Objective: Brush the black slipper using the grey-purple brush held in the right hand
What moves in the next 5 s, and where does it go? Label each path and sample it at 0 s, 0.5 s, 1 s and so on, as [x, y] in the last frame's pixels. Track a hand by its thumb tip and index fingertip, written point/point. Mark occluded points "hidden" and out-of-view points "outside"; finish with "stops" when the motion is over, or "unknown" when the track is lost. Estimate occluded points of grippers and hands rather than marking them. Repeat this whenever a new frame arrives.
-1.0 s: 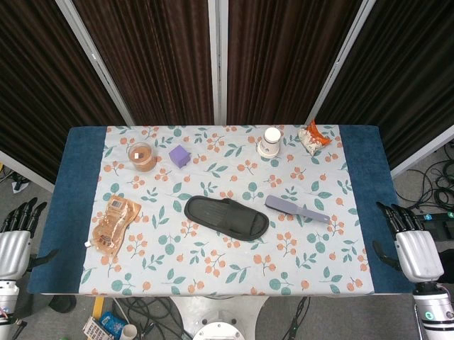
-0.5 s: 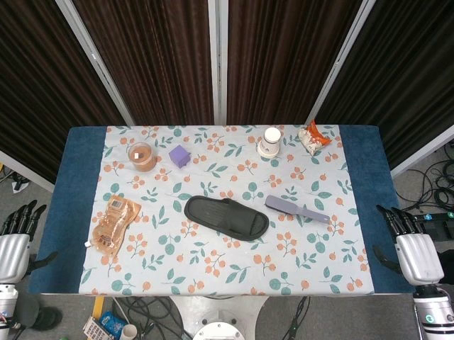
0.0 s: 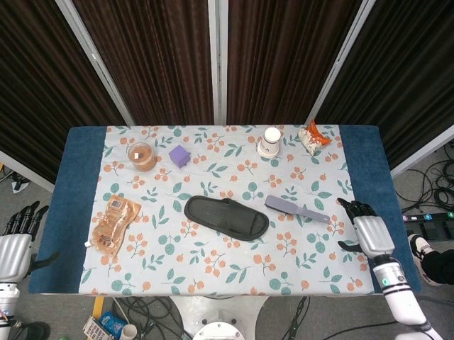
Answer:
grey-purple brush: [297, 209] [297, 209] [297, 207] [297, 208] [296, 208] [296, 208] [295, 207] [294, 203] [292, 199] [286, 192] [277, 197]
left robot hand: [59, 252]/[48, 206] [60, 251]/[49, 205] [60, 251]/[49, 204] [60, 251]/[49, 204] [59, 252]/[48, 205] [58, 253]/[46, 206] [56, 254]/[43, 208] [62, 249]/[51, 201] [99, 232]/[102, 185] [162, 222]/[182, 183] [185, 224]/[207, 188]
right robot hand: [338, 242]/[338, 198] [315, 225]/[311, 183] [311, 215]/[305, 180] [309, 218]/[304, 197] [306, 221]/[304, 206] [303, 222]/[303, 207] [300, 219]/[301, 206] [301, 213]/[302, 203] [304, 207]/[303, 196] [299, 201]/[297, 189] [291, 204]/[287, 192]

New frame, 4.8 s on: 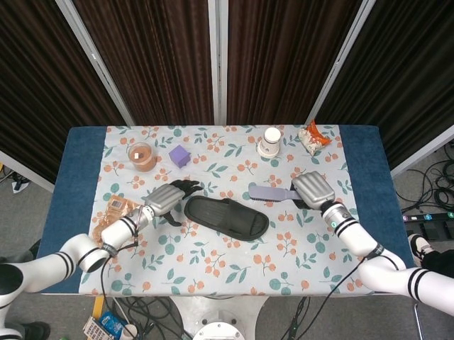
grey-purple brush: [281, 194] [271, 201] [258, 206] [255, 216] [255, 216] [259, 212] [261, 216] [265, 219] [282, 208] [287, 203] [285, 206]
left robot hand: [181, 225]/[203, 188] [192, 222]/[212, 188] [193, 221]/[211, 193] [193, 221]/[210, 195] [193, 220]/[210, 195] [192, 220]/[209, 195] [192, 220]/[208, 194] [191, 217]/[210, 188] [182, 210]/[199, 172] [154, 206]/[162, 162] [110, 216]/[109, 171]
right robot hand: [294, 202]/[292, 190] [285, 208]/[281, 196] [274, 213]/[268, 201] [270, 221]/[263, 210] [271, 221]/[263, 210] [274, 219]/[267, 207] [276, 222]/[269, 211] [280, 225]/[273, 213] [294, 215]/[290, 204] [300, 213]/[293, 190] [319, 217]/[309, 178]

